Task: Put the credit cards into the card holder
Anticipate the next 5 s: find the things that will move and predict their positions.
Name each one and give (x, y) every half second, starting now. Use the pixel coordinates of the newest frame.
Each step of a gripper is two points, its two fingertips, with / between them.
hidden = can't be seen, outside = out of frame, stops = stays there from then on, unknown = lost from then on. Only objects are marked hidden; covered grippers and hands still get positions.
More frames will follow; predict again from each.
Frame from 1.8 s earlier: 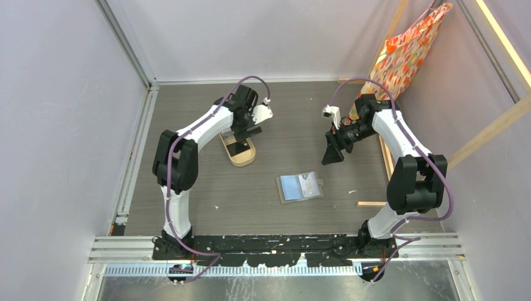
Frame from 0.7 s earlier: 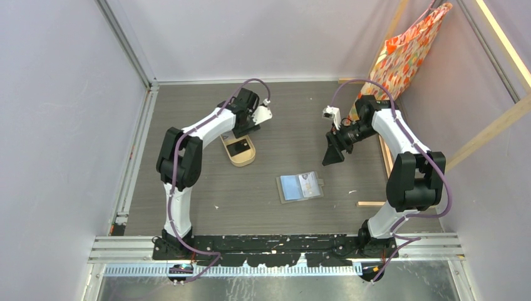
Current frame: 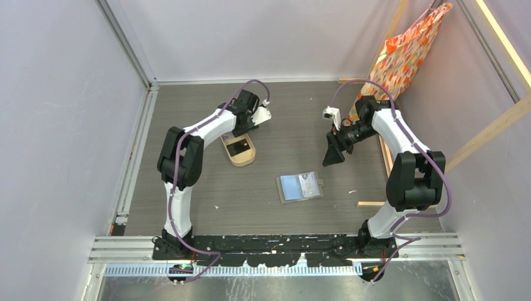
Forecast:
silver credit card: (232, 133) (232, 132) (232, 132) (232, 131) (231, 128) (232, 126) (253, 133) (289, 146) (304, 143) (305, 147) (305, 165)
robot's left gripper: (232, 123)/(236, 132) (232, 121)/(236, 130) (232, 119)/(236, 127) (234, 123)/(235, 125) (236, 125)/(237, 126) (240, 127)/(241, 127) (261, 124)/(262, 124) (288, 141)/(288, 141) (300, 137)/(300, 137) (296, 141)/(298, 140) (263, 144)/(276, 148)
robot's right gripper: (324, 164)/(328, 155) (324, 164)/(328, 155) (324, 164)/(328, 155) (324, 165)/(328, 156) (324, 166)/(327, 157) (324, 166)/(327, 157) (323, 167)/(328, 157) (312, 159)/(318, 154) (309, 142)/(312, 144) (309, 146)/(309, 146) (311, 163)/(311, 163)

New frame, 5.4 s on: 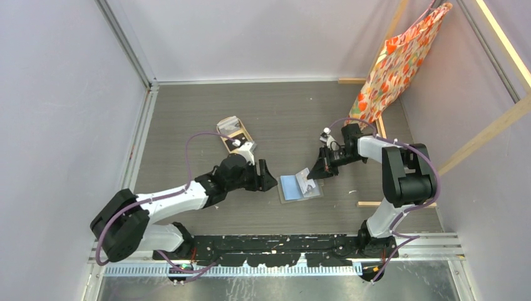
silver credit card: (305, 181) (307, 183) (305, 183) (305, 185) (305, 186) (303, 185) (302, 186) (302, 187) (302, 188) (299, 190) (296, 191)
robot's left gripper: (264, 180)/(276, 181) (276, 185)/(286, 184) (280, 186)/(283, 186) stops
robot's right gripper: (308, 178)/(308, 178) (309, 180)/(309, 180) (307, 180)/(307, 180) (306, 182)/(306, 182) (306, 183)/(306, 183) (304, 182)/(304, 182) (302, 184)/(302, 184) (300, 184)/(303, 185) (300, 186)/(305, 185) (296, 191)/(302, 189) (295, 191)/(302, 188)

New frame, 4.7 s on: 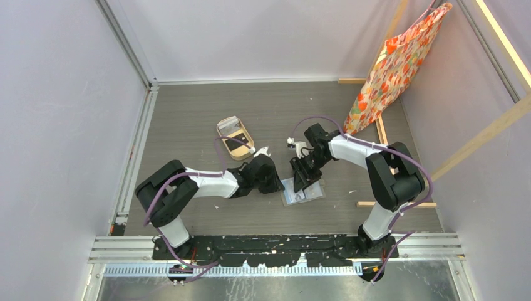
robot's left gripper: (282, 189)/(284, 188) (277, 192)/(282, 191) (261, 183)/(279, 183) (266, 191)/(278, 190) (282, 197)/(286, 196) (281, 194)/(287, 193) stops

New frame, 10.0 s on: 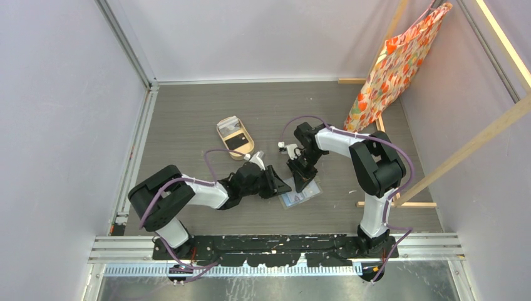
silver credit card: (294, 192) (296, 190) (304, 185) stops
robot's left gripper: (285, 190)/(290, 188) (289, 187)/(294, 185) (296, 184)/(302, 182) (303, 182)/(310, 181) (280, 150)/(294, 156) (232, 108)/(256, 117) (236, 89)/(254, 105) (225, 114)/(239, 129) (225, 114)/(237, 127) (225, 117)/(233, 128) (225, 119)/(232, 128)
robot's right gripper: (298, 191)/(299, 191) (298, 185)/(301, 183) (313, 170)/(314, 170) (319, 164)/(321, 163) (314, 173)/(315, 172) (314, 163)/(316, 159) (316, 160)/(318, 156) (317, 163)/(319, 160) stops

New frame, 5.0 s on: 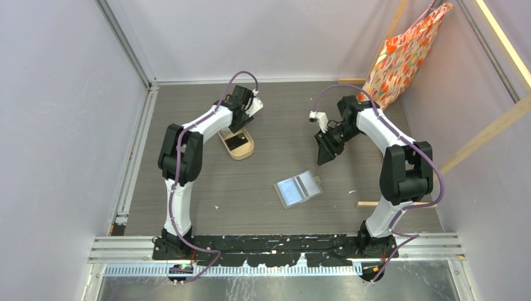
silver credit card: (231, 127) (231, 127) (231, 127) (230, 126) (230, 126) (230, 126) (230, 126) hidden hidden hidden (280, 146)
robot's left gripper: (225, 119)/(232, 128) (225, 119)/(232, 128) (224, 117)/(231, 126) (224, 117)/(230, 124) (225, 118)/(230, 124) (225, 118)/(230, 123) (227, 119)/(229, 121) (229, 120)/(229, 121) (229, 119)/(230, 120) (236, 109)/(236, 110) (270, 136)/(270, 136)

